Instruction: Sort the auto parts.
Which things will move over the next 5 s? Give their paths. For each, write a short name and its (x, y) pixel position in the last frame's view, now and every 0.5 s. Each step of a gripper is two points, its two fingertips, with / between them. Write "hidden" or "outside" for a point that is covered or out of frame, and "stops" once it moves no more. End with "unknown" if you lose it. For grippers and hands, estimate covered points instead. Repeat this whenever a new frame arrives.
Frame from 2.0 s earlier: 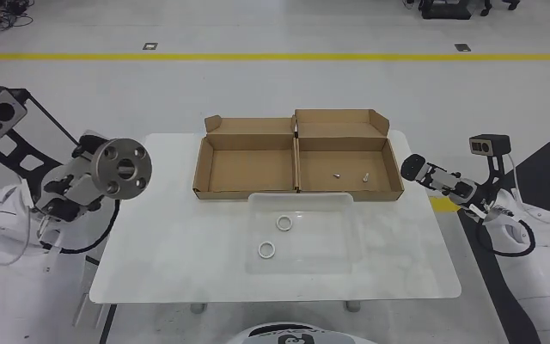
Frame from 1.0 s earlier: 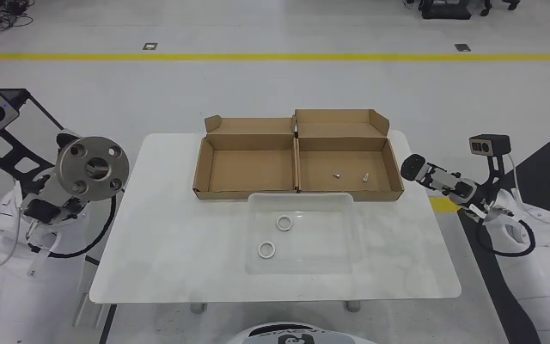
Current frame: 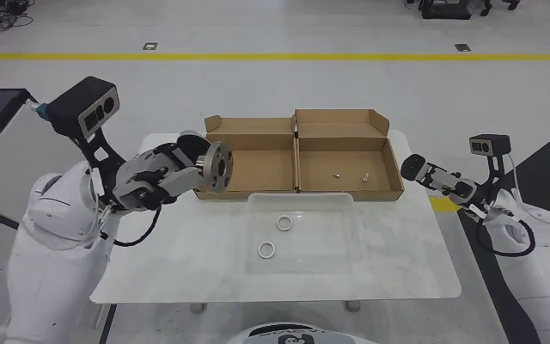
metal flange: (216, 167) (251, 164) (287, 161) (312, 157) (315, 157) (315, 157) (305, 160) (289, 160) (278, 163) (278, 169) (277, 174)
robot's left gripper: (215, 153)/(209, 166) (287, 132)/(287, 143) (304, 157)/(306, 165) (313, 148)/(316, 156) (313, 149)/(315, 157) (313, 149)/(315, 157) (303, 153)/(306, 160) (282, 152)/(286, 157) (276, 157)/(280, 162) (276, 163)/(280, 168) (273, 169)/(277, 173)

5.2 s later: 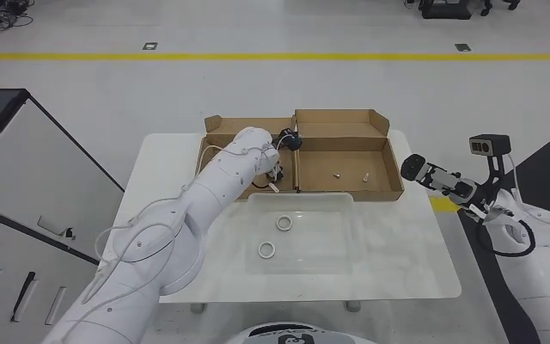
robot's left gripper: (273, 169)/(277, 174) (257, 152)/(282, 178) (250, 133)/(272, 165) (267, 148)/(284, 188) (271, 179)/(283, 224) (284, 192)/(290, 229) (288, 198)/(292, 230) (292, 201)/(291, 232) (287, 205)/(286, 229) (285, 206)/(285, 226) (284, 209)/(283, 229)

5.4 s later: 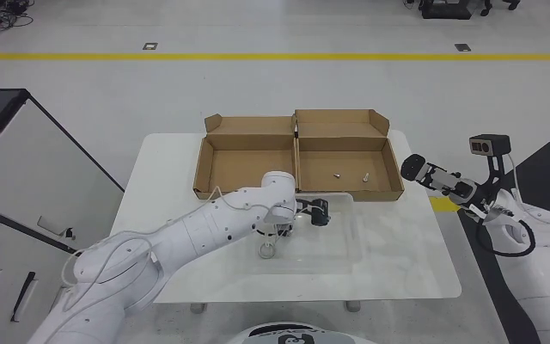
white plastic ring: (284, 230) (286, 231) (287, 233) (288, 225) (289, 214) (290, 204) (281, 186) (250, 165) (196, 156) (194, 174) (174, 180)
robot's left gripper: (285, 215)/(284, 235) (285, 215)/(284, 234) (286, 217)/(286, 234) (286, 218)/(286, 233) (286, 222)/(286, 223) (288, 196)/(288, 196) (284, 179)/(284, 180) (254, 157)/(254, 158) (210, 139)/(210, 140) (165, 149)/(164, 151) (205, 167)/(204, 168)

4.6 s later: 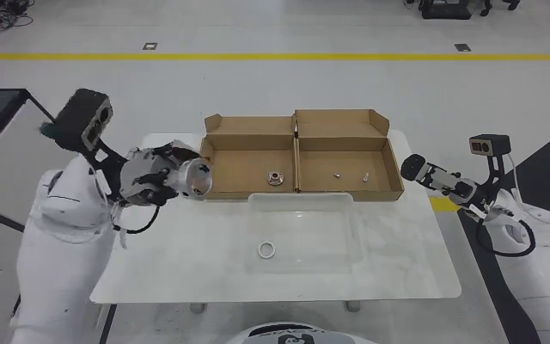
white plastic ring: (197, 179) (168, 181) (113, 179) (94, 173) (83, 169) (75, 169) (164, 167) (197, 155) (229, 144) (262, 132) (259, 153)
robot's left gripper: (208, 162)/(207, 164) (180, 162)/(180, 163) (74, 148)/(72, 150) (154, 150)/(153, 151) (102, 147)/(100, 149) (94, 147)/(93, 149) (176, 151)/(175, 152) (247, 155)/(247, 156) (272, 127)/(272, 128) (257, 130)/(258, 130) (252, 152)/(253, 152)

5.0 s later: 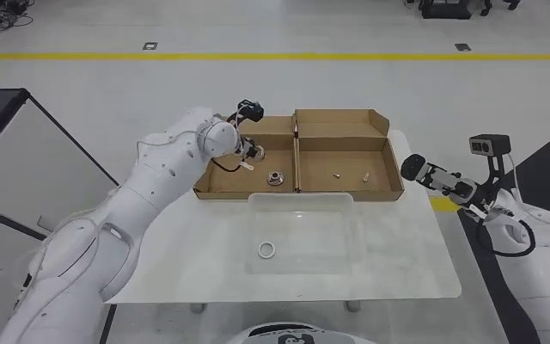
white plastic ring: (259, 153) (261, 165) (258, 171) (258, 175) (258, 178) (258, 179) (259, 179) hidden hidden hidden hidden
robot's left gripper: (252, 152)/(253, 152) (255, 163)/(255, 164) (251, 169)/(252, 169) (251, 173)/(251, 174) (237, 159)/(264, 180) (237, 131)/(264, 162) (253, 133)/(267, 175) (261, 161)/(269, 213) (270, 178)/(271, 233) (281, 191)/(279, 241) (280, 205)/(280, 249)

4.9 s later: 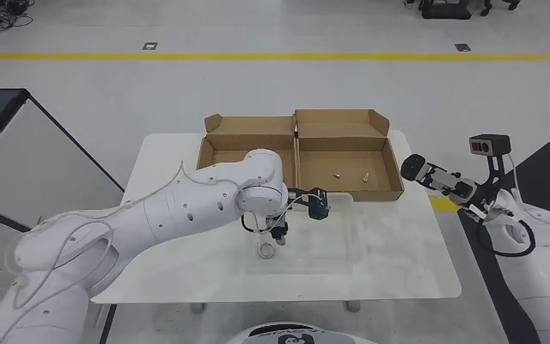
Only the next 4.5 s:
robot's left gripper: (281, 204)/(281, 248) (277, 212)/(276, 253) (272, 217)/(272, 252) (270, 222)/(270, 252) (267, 225)/(267, 250) (268, 229)/(268, 250) (269, 225)/(270, 243) (270, 230)/(270, 249) (270, 229)/(270, 246) (270, 238)/(270, 239)

